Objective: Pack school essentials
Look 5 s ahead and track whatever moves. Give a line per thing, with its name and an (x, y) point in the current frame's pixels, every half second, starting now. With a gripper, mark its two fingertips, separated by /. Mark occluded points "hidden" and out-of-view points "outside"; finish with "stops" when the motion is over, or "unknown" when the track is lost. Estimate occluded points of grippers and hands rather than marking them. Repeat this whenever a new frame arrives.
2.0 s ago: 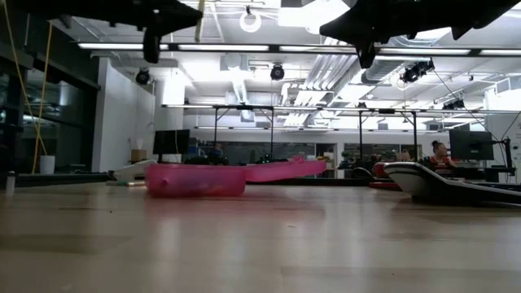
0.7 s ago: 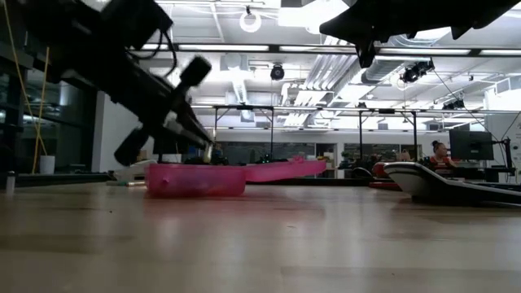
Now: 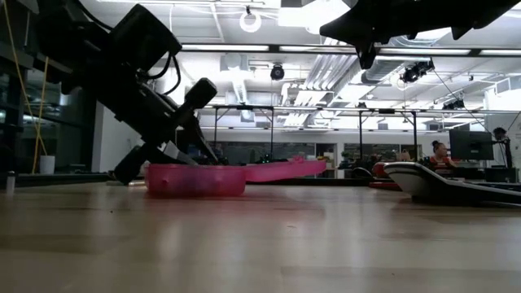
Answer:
pencil with silver ferrule: (148, 184) (148, 184) (148, 184) (148, 184) (148, 184) (148, 184) (148, 184) (164, 158) (184, 125) (204, 93) (186, 103)
robot's left gripper: (206, 171)/(216, 162) (213, 114)/(223, 97) outside outside (190, 2)/outside (175, 96)/(185, 90) (136, 165)/(148, 166) (138, 184)/(143, 185) (142, 184)/(143, 184) (194, 105)/(194, 105) (202, 33)/(202, 33)
robot's right gripper: (320, 32)/(320, 32) (320, 32)/(320, 32) (319, 22)/(319, 22) (318, 12)/(318, 12) stops

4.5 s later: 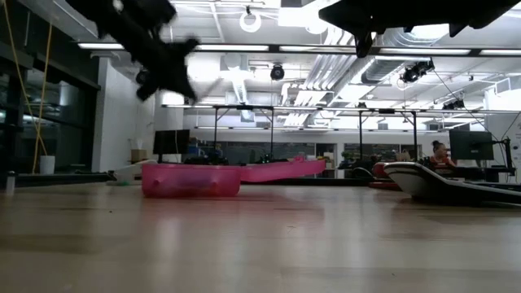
pencil with silver ferrule: (204, 93) (186, 103) (167, 112) (148, 122) hidden hidden hidden hidden hidden hidden hidden
robot's left gripper: (194, 105)/(194, 105) (202, 33)/(202, 33) (197, 37)/(197, 37) (145, 122)/(145, 122) (145, 147)/(145, 147) (152, 165)/(152, 165) (151, 166)/(151, 166) (179, 56)/(180, 54) outside outside (196, 8)/(196, 6)
robot's right gripper: (318, 16)/(318, 16) (318, 16)/(318, 16) (318, 16)/(318, 16) (318, 16)/(318, 16) (318, 23)/(318, 23) (319, 27)/(319, 27) (319, 27)/(319, 27) (319, 27)/(319, 27) (318, 19)/(318, 19) (318, 10)/(318, 10) (318, 11)/(318, 11)

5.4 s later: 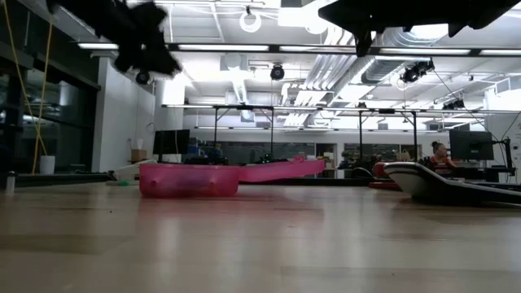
robot's left gripper: (176, 72)/(182, 67) (139, 157)/(152, 155) (137, 170)/(150, 169) (119, 170)/(132, 172) (122, 177)/(135, 178) (124, 185)/(131, 186) (139, 170)/(140, 170) (199, 36)/(199, 35) outside outside (205, 120)/(205, 119)
robot's right gripper: (318, 14)/(318, 14) (318, 19)/(318, 19) (318, 19)/(318, 19) (318, 20)/(318, 20) (318, 20)/(318, 20) (318, 21)/(318, 21) (318, 25)/(318, 25) (318, 24)/(318, 24) (319, 18)/(319, 18) (319, 15)/(319, 15) (319, 13)/(319, 13)

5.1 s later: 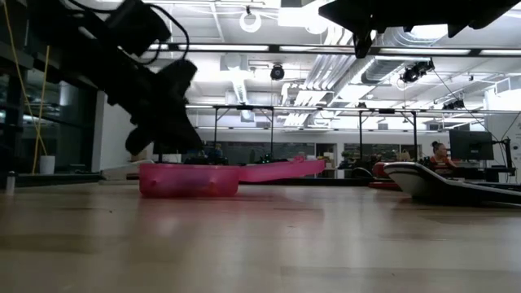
pink translucent pencil case: (221, 177) (221, 177) (221, 177) (221, 177) (221, 177) (209, 177) (195, 174) (187, 173) stops
robot's left gripper: (202, 147)/(202, 146) (214, 169)/(217, 168) (201, 137)/(207, 131) outside outside outside outside outside outside outside outside
robot's right gripper: (319, 13)/(319, 13) (319, 14)/(319, 14) (319, 17)/(319, 17) (312, 94)/(312, 94) (318, 171)/(318, 171) (310, 168)/(310, 168) (309, 164)/(309, 164) (301, 148)/(301, 148) (307, 38)/(307, 38) outside outside

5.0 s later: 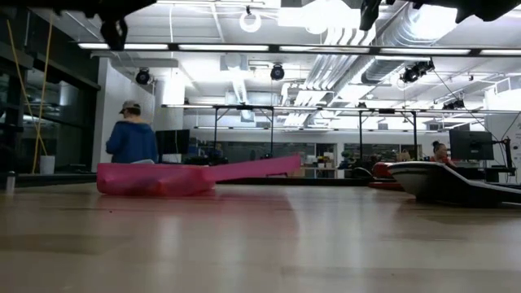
robot's left gripper: outside (134, 40)/(134, 40) (133, 67)/(133, 67) stops
robot's right gripper: outside outside outside outside (411, 43)/(411, 43) (413, 76)/(413, 76) (406, 80)/(406, 80) stops

